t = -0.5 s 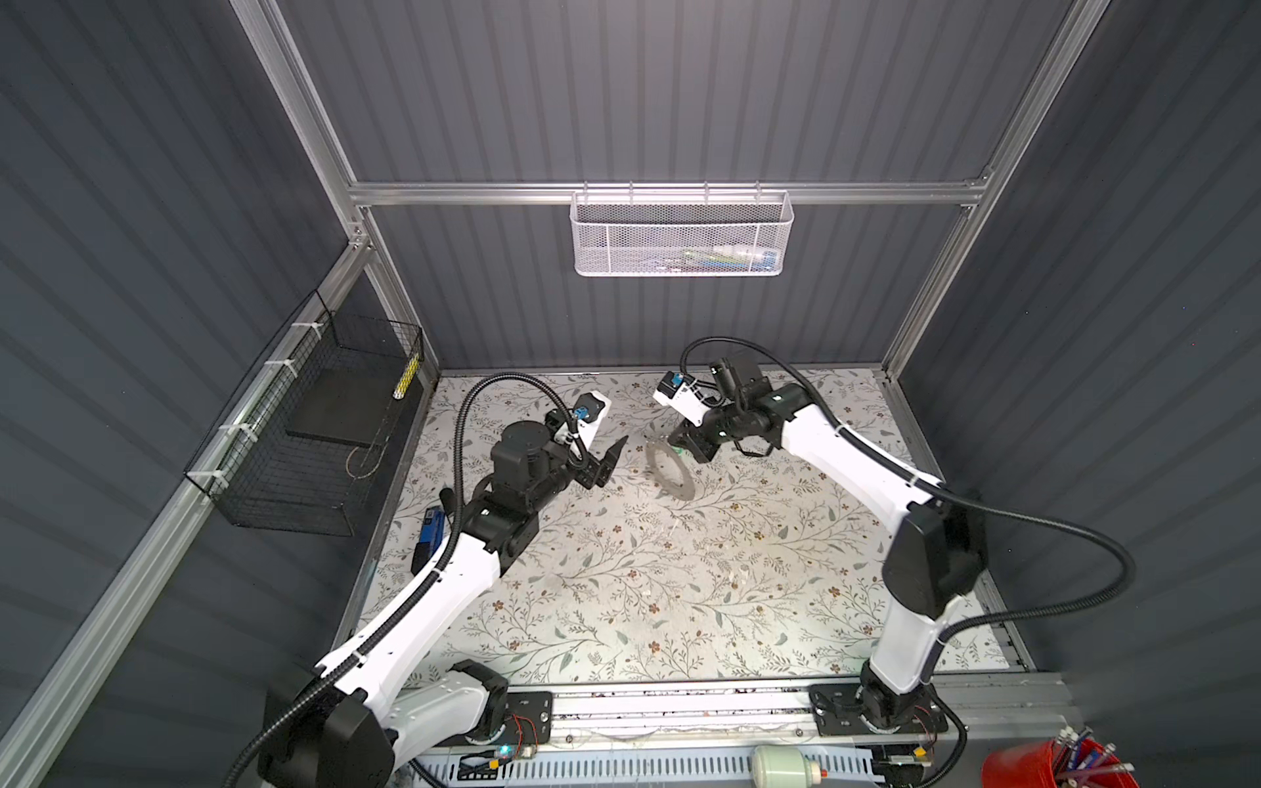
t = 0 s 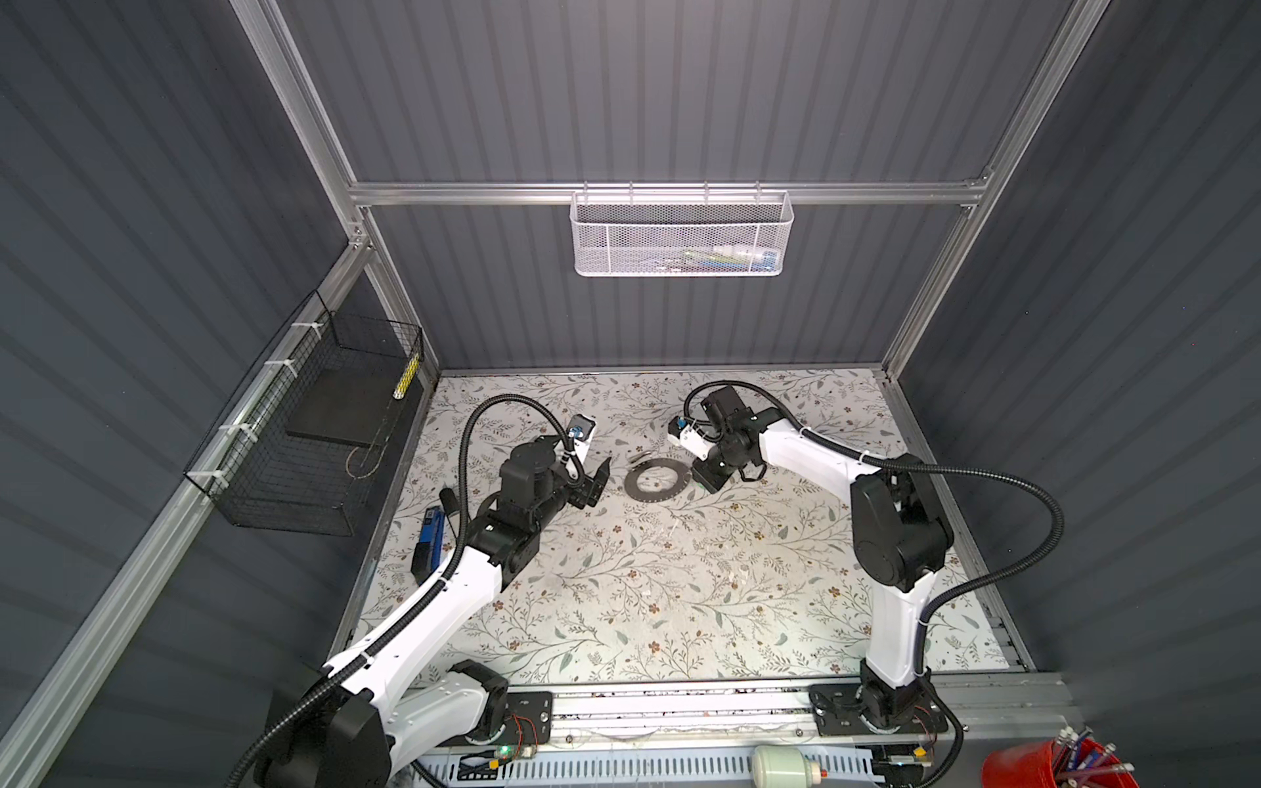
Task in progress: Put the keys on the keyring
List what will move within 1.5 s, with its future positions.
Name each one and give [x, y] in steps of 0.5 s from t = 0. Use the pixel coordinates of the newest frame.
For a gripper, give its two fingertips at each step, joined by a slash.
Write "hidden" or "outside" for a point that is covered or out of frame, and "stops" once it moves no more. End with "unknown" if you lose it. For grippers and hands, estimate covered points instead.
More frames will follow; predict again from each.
large grey keyring: [656, 479] [682, 485] stops
robot's left gripper: [567, 438]/[607, 459] [566, 446]/[606, 467] [503, 473]/[551, 482] [500, 488]/[545, 490]
robot's right gripper: [696, 479]/[697, 479] [736, 508]/[742, 499] [800, 484]/[840, 477] [809, 476]/[853, 474]

